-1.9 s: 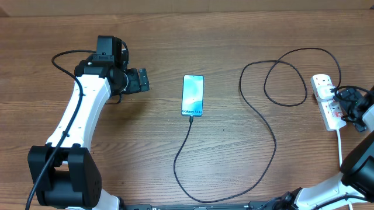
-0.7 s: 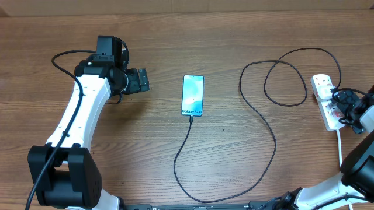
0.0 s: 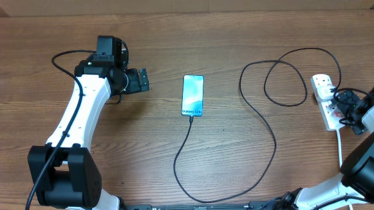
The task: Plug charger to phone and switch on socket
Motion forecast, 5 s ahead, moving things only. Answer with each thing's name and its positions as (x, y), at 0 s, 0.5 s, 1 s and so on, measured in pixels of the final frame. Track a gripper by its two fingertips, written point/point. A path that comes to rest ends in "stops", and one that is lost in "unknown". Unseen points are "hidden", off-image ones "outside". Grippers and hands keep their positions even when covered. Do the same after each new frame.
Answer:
robot's left gripper: (118, 90)/(145, 84) (118, 90)/(145, 84) (118, 90)/(145, 84) (118, 90)/(145, 84) (118, 90)/(145, 84) (118, 90)/(145, 84) (118, 90)/(145, 84) (118, 90)/(145, 84) (118, 90)/(145, 84) (118, 89)/(145, 84) (103, 75)/(136, 70)
robot's right gripper: (336, 101)/(354, 122) (336, 100)/(354, 121) (336, 100)/(354, 121) (335, 101)/(353, 121) (337, 104)/(356, 125) (330, 94)/(347, 117) (319, 92)/(334, 116) stops

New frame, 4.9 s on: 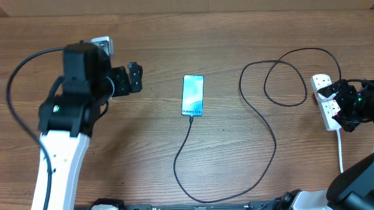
robot's left gripper: (104, 75)/(137, 70) (103, 75)/(136, 70) (100, 85)/(134, 80) (101, 94)/(133, 91) (99, 104)/(131, 102) (100, 117)/(129, 114) (104, 126)/(132, 123) stops

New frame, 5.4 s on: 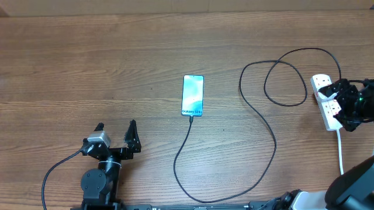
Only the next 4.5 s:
robot's right gripper: (320, 91)/(335, 115) (315, 85)/(336, 105) (268, 90)/(295, 93) (259, 114)/(284, 115) (257, 124)/(281, 123) (255, 126)/(280, 122) (254, 124)/(282, 115) stops

